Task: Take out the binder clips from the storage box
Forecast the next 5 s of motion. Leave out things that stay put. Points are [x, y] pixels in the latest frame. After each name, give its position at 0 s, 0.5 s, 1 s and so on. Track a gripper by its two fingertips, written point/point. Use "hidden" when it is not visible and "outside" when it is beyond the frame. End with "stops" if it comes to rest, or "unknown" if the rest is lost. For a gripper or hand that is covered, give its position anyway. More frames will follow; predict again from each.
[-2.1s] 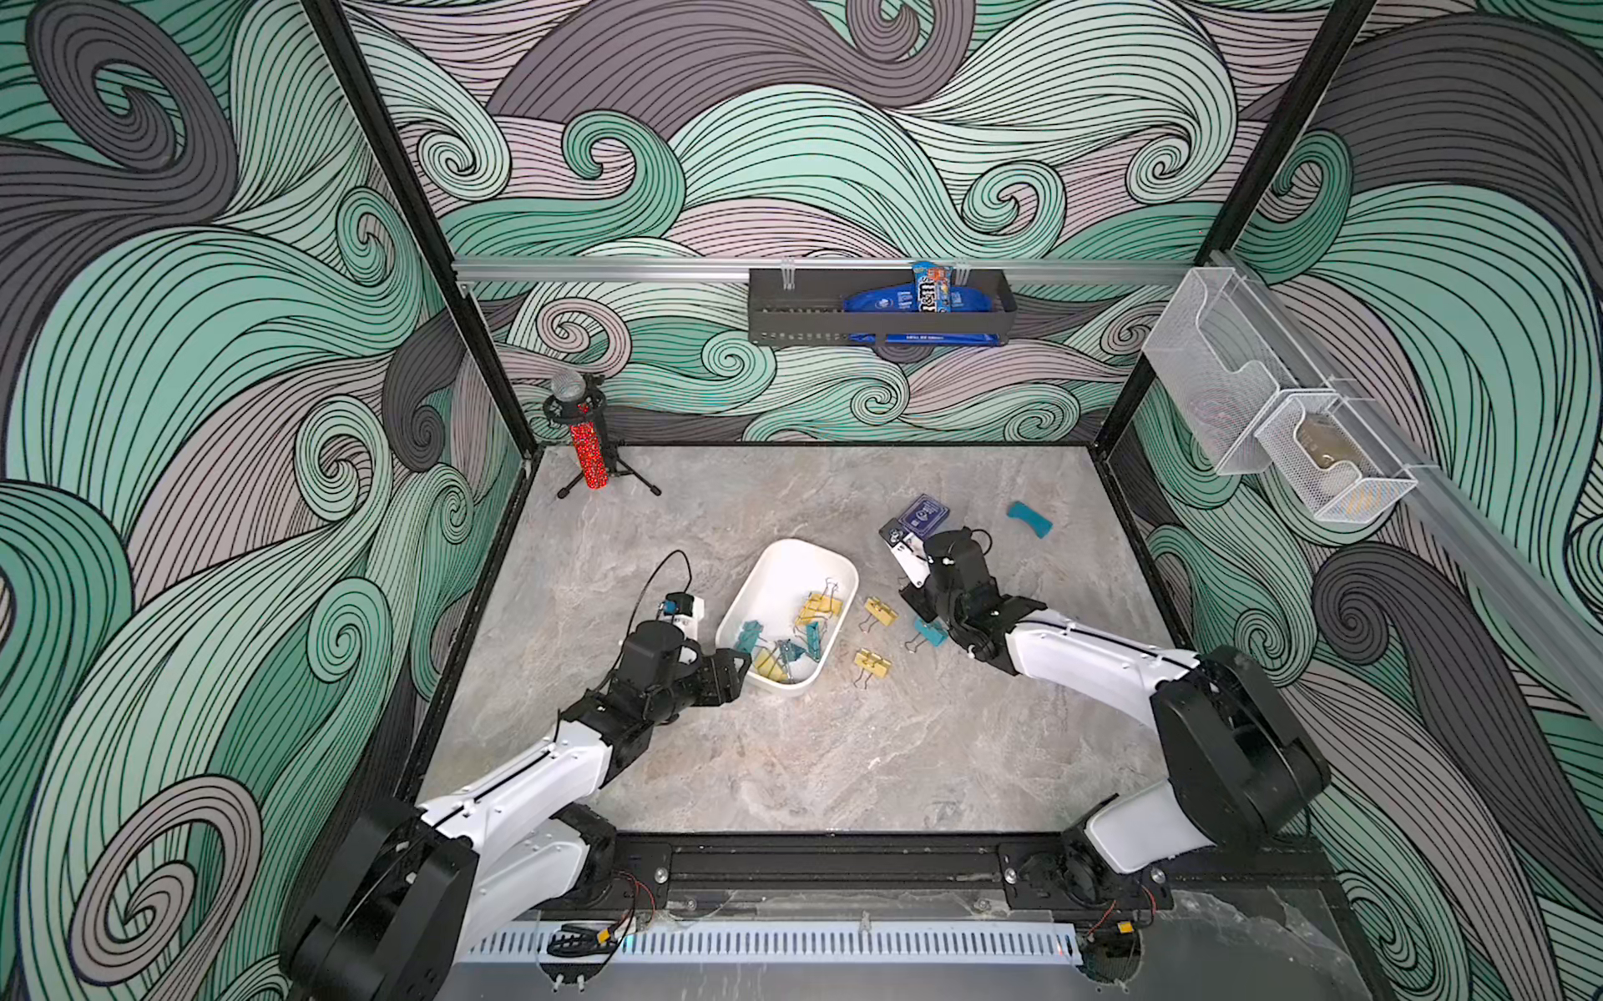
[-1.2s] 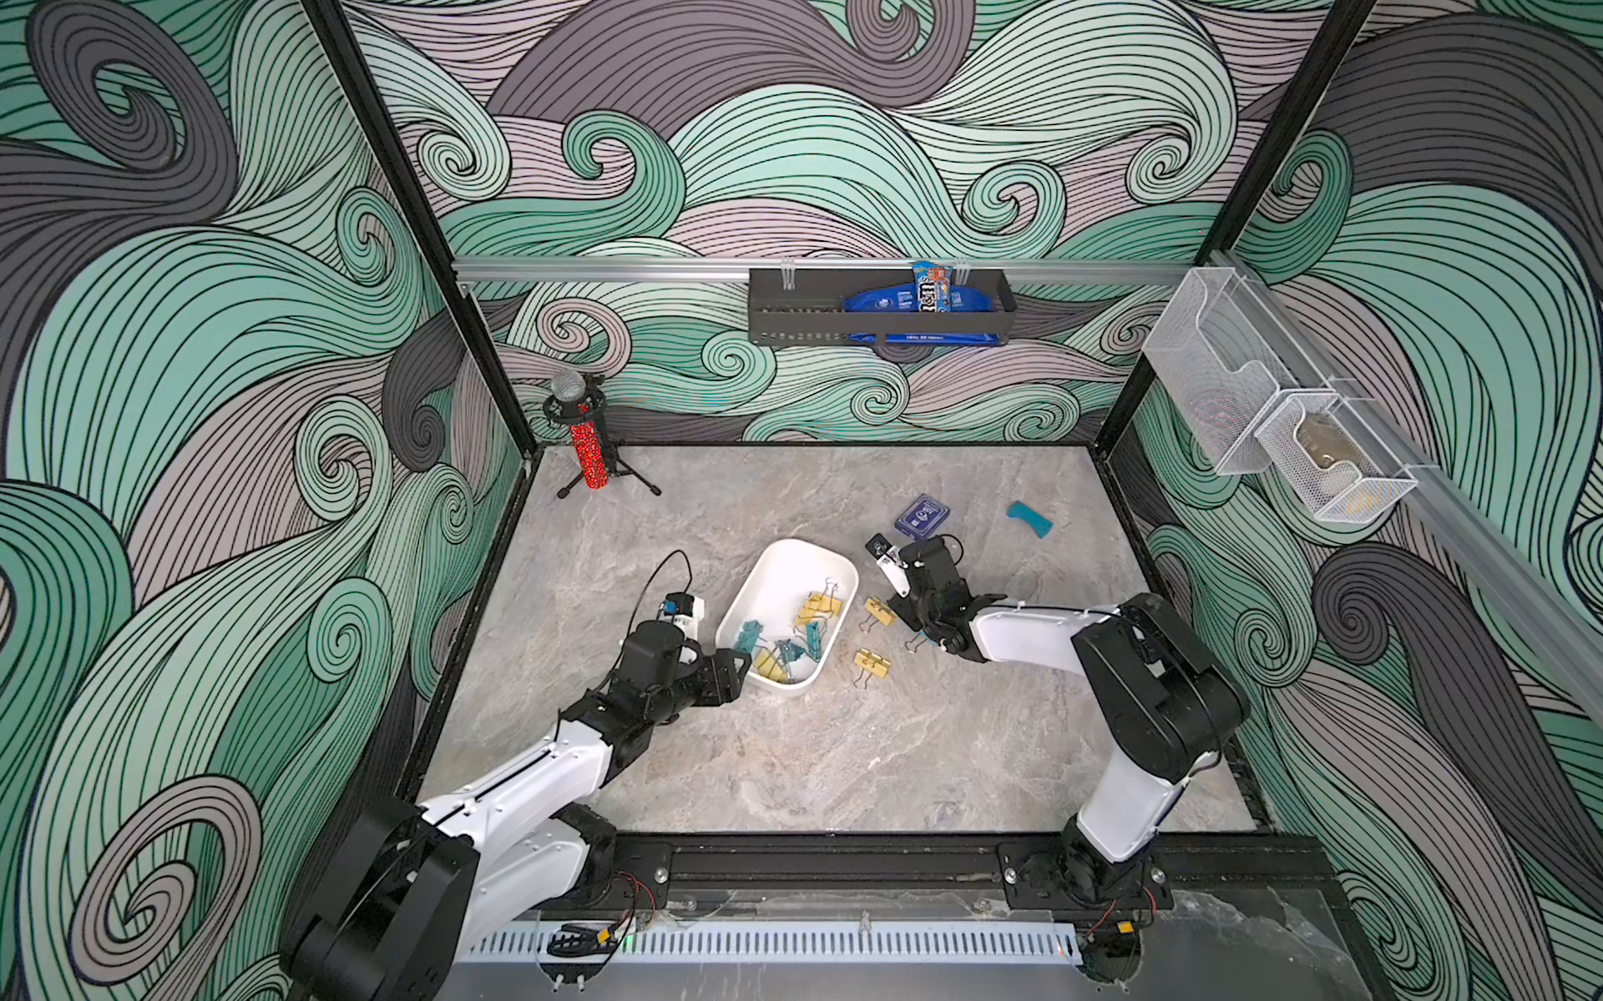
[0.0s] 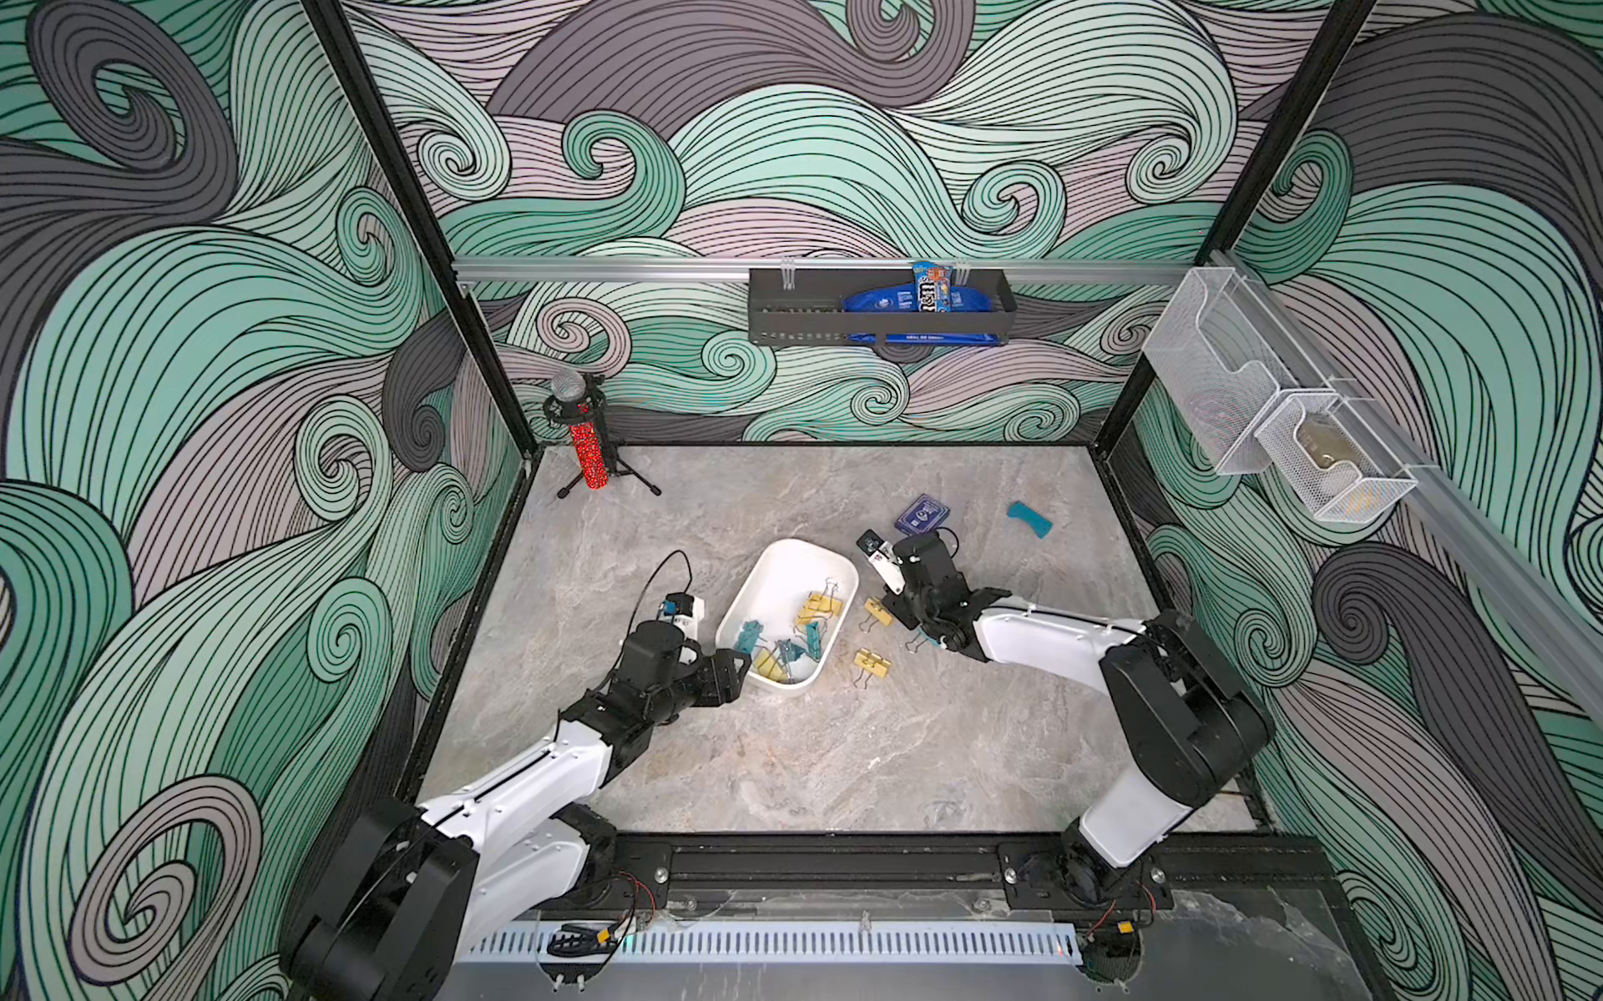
right gripper: [889, 603]/[909, 586] [842, 605]/[859, 588] [796, 626]/[811, 611] [772, 635]/[788, 620] [765, 640]/[780, 625] [758, 644]/[773, 628] [753, 646]/[766, 632] [753, 644]/[762, 633] stops

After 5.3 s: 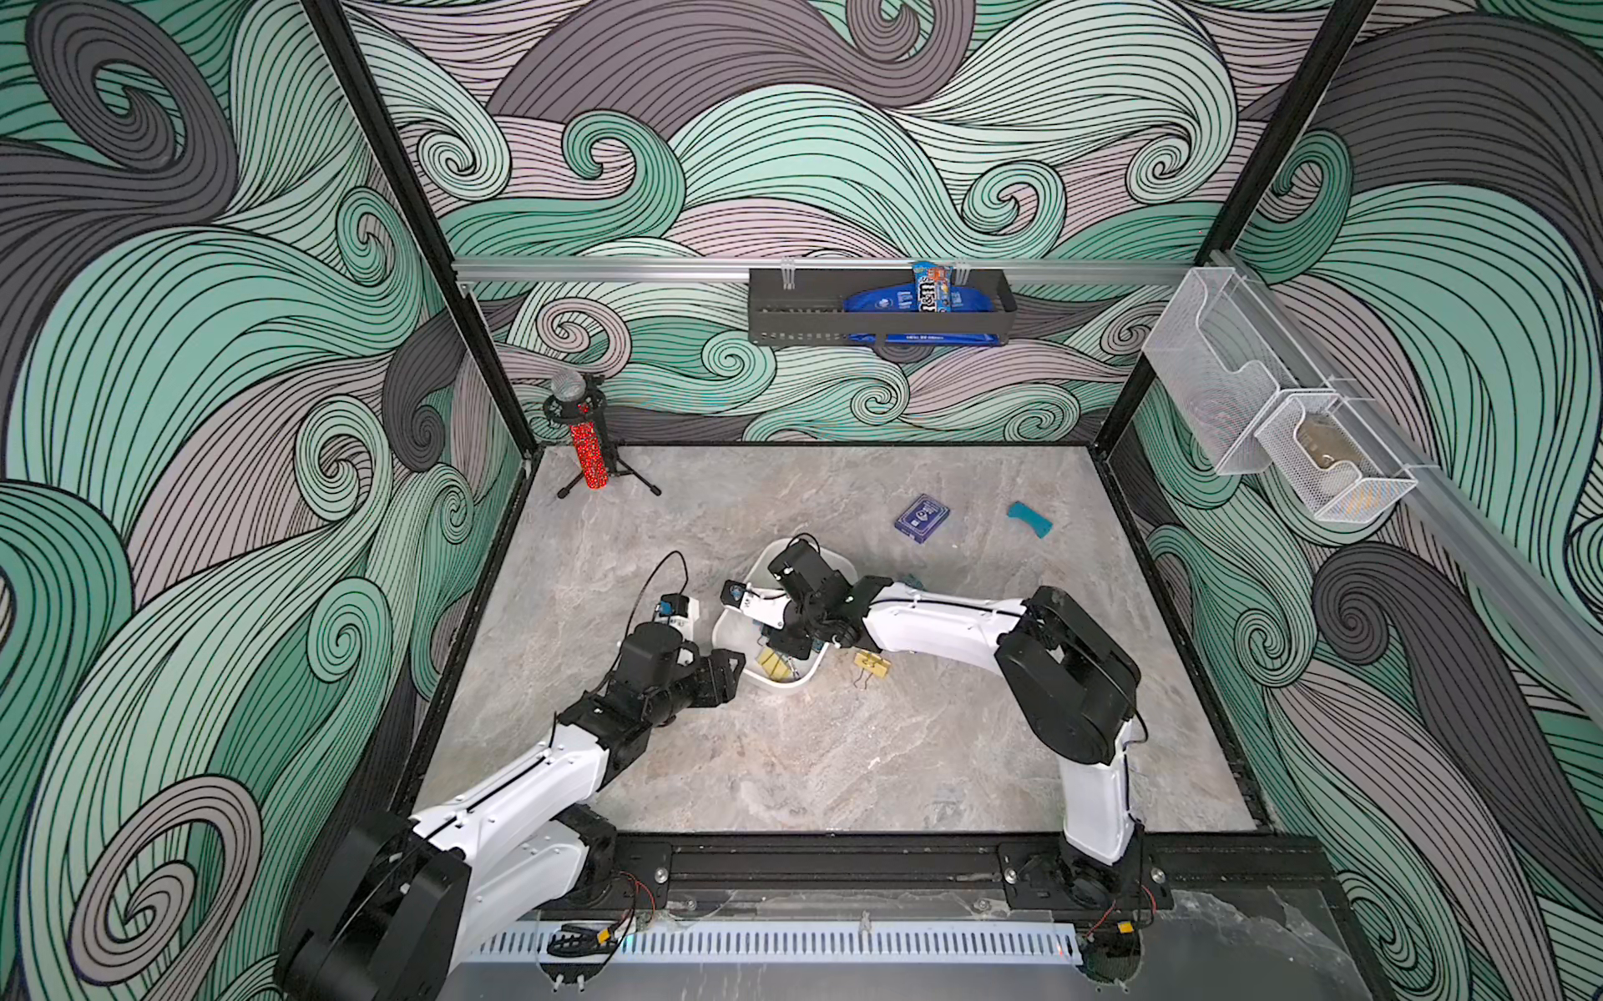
small teal binder clip: hidden hidden hidden [793, 586] [827, 558] hidden hidden hidden hidden hidden hidden
right gripper: [761, 638]/[772, 628] [761, 638]/[769, 630] [764, 629]/[771, 622] [800, 598]/[808, 591] [857, 576]/[865, 569] [910, 587]/[917, 579] [939, 599]/[946, 592] [944, 608]/[952, 601] [938, 614]/[952, 602] [914, 606]/[931, 591] [861, 605]/[878, 590]

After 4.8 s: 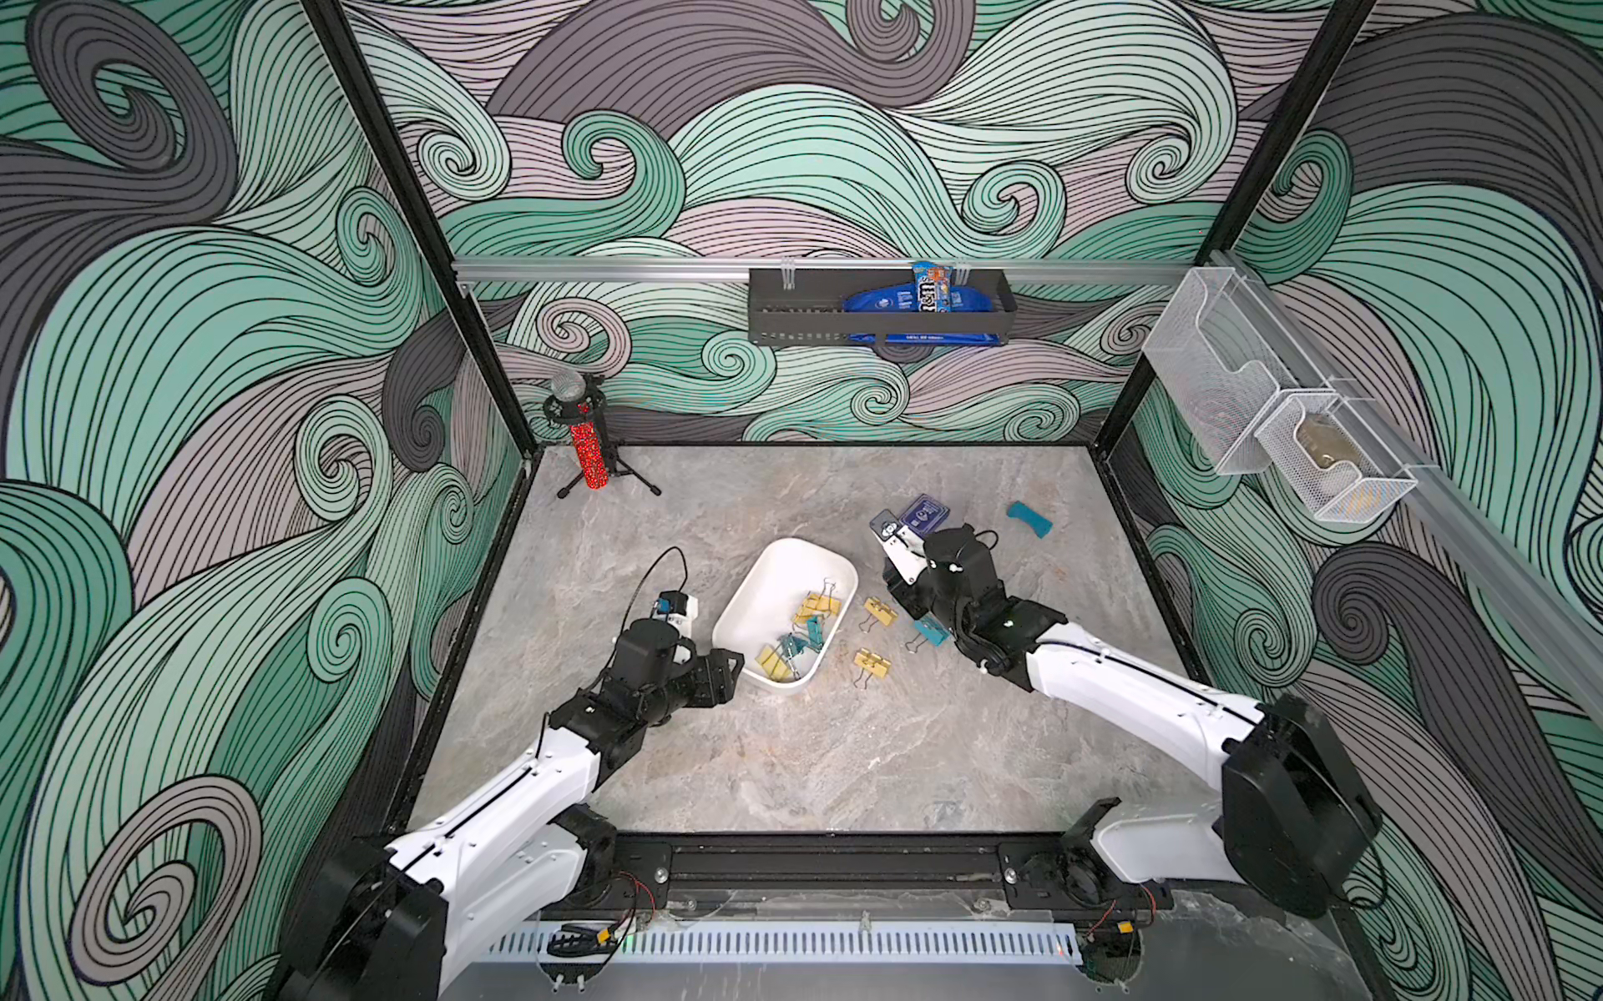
right gripper: [887, 588]/[904, 573] [822, 631]/[838, 616] [783, 650]/[798, 635] [769, 646]/[784, 631] [772, 651]/[786, 638] stops

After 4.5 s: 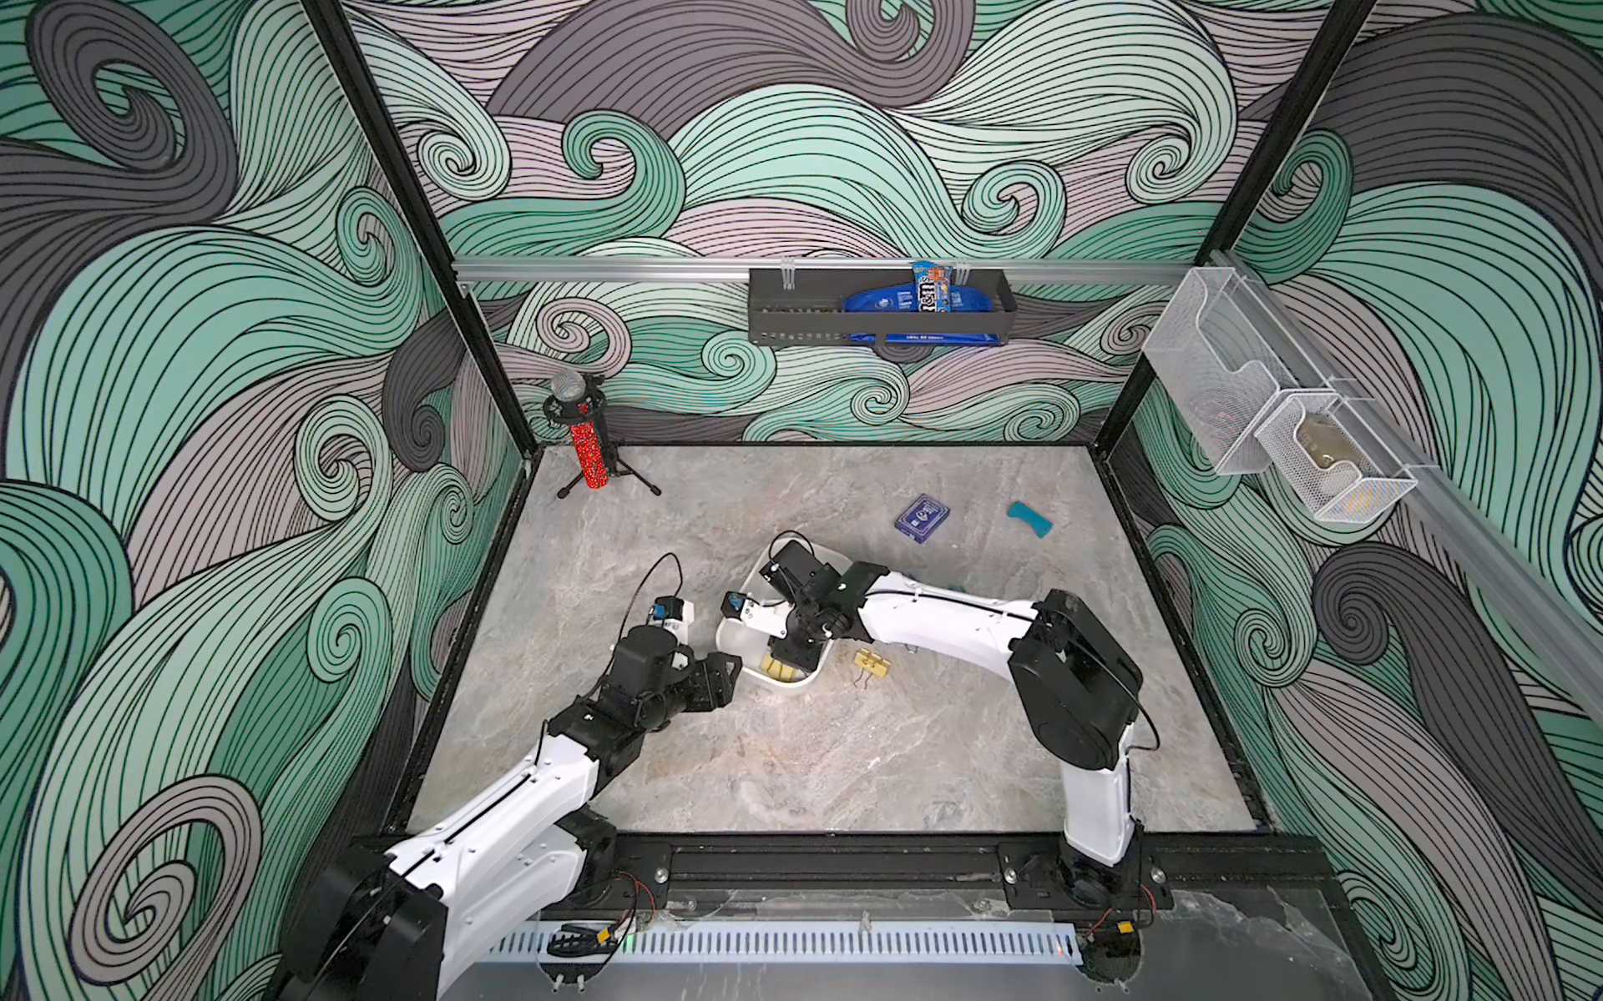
large yellow binder clip: [784, 668] hidden hidden [786, 619] [830, 606] [852, 663] [841, 686] [831, 709] stops
right gripper: [774, 656]/[786, 651] [771, 651]/[783, 646] [769, 646]/[779, 641] [784, 619]/[792, 612] [833, 595]/[840, 588] [855, 648]/[862, 641] [844, 670]/[853, 667] [833, 692]/[843, 693] [825, 688]/[836, 688] [818, 664]/[829, 658] [810, 640]/[823, 629]

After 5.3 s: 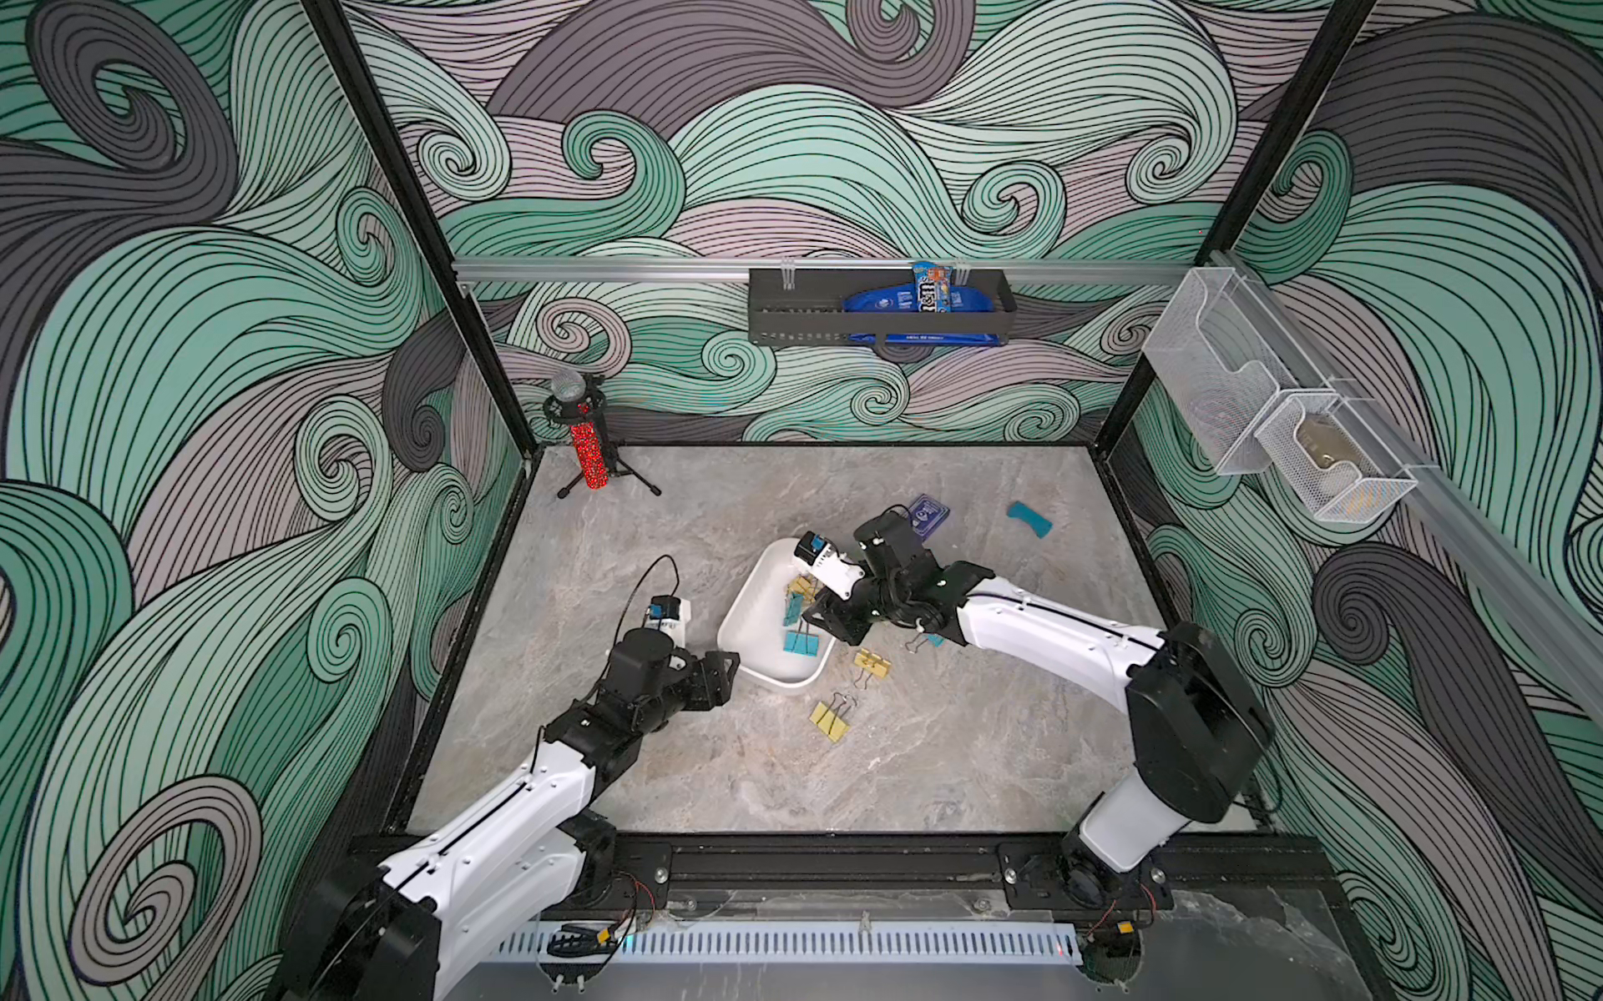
large teal binder clip: [801, 641] [801, 641] [801, 641] [799, 643] [793, 637] [789, 615] [852, 611] [894, 611] [902, 627] [904, 654] [907, 664]
right gripper: [804, 621]/[817, 608] [802, 623]/[817, 614] [799, 623]/[814, 618] [801, 623]/[809, 623] [798, 619]/[805, 619] [797, 597]/[804, 595] [864, 593]/[869, 586] [906, 595]/[911, 588] [916, 614]/[921, 607] [919, 639]/[924, 631] [922, 650]/[925, 642]

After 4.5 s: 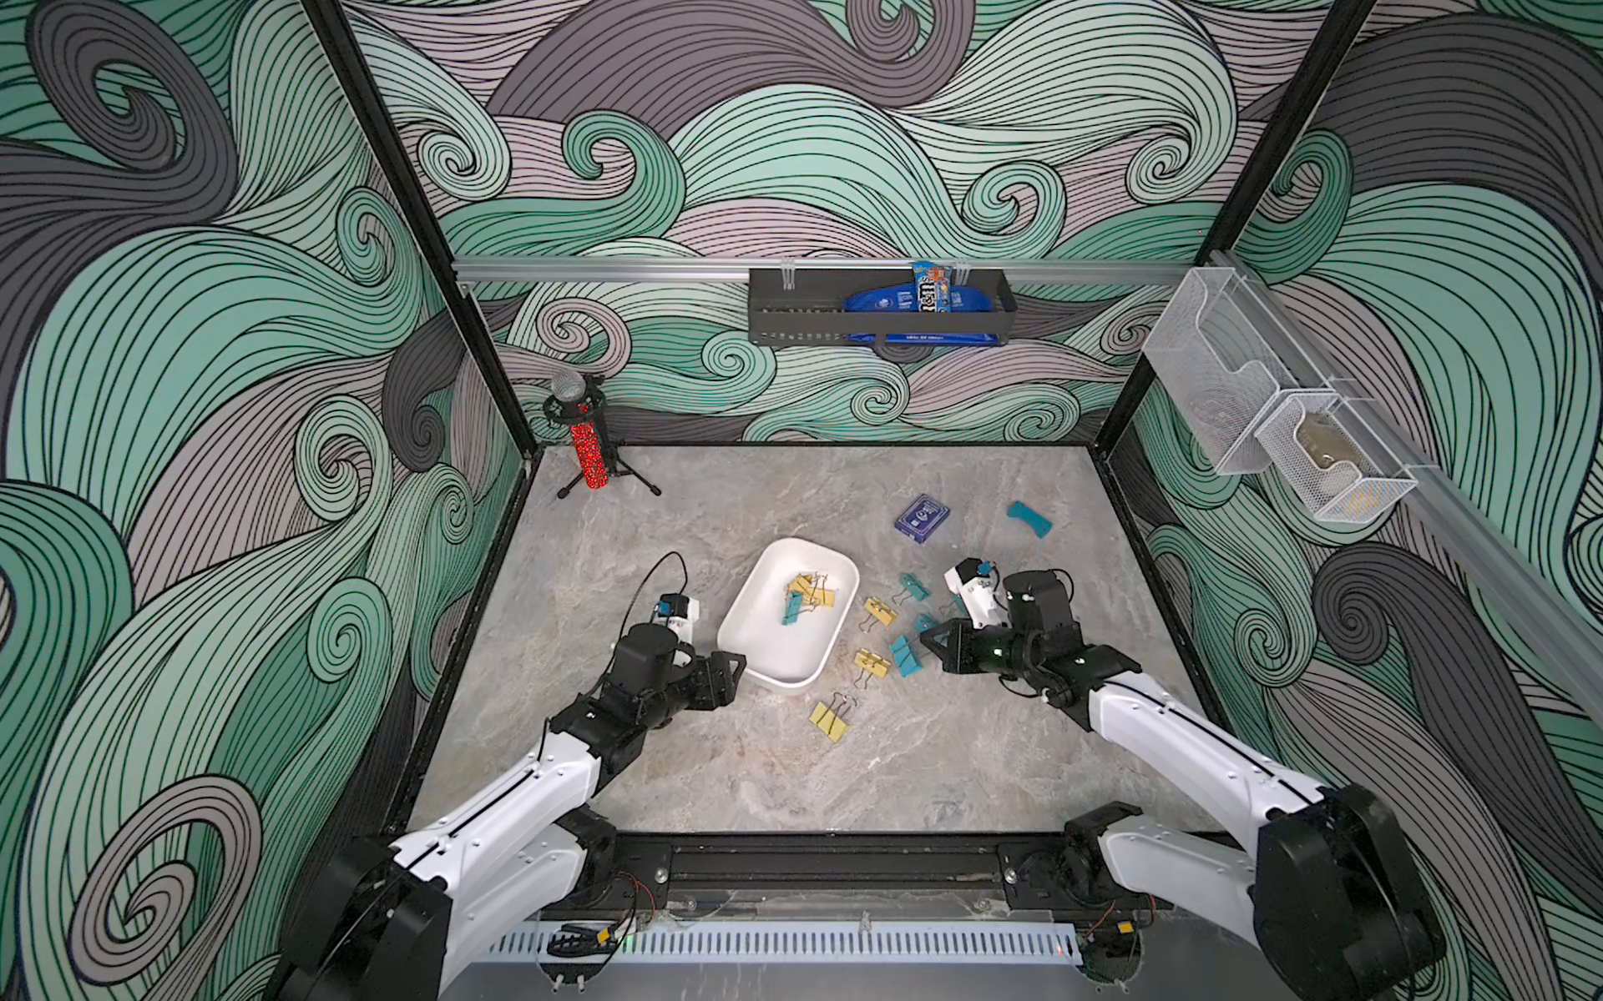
right gripper: [919, 641]/[924, 633] [922, 651]/[926, 642] [923, 659]/[926, 649] [903, 637]/[908, 625] [884, 614]/[890, 601] [853, 601]/[861, 586] [808, 603]/[818, 589] [805, 587]/[818, 575] stops

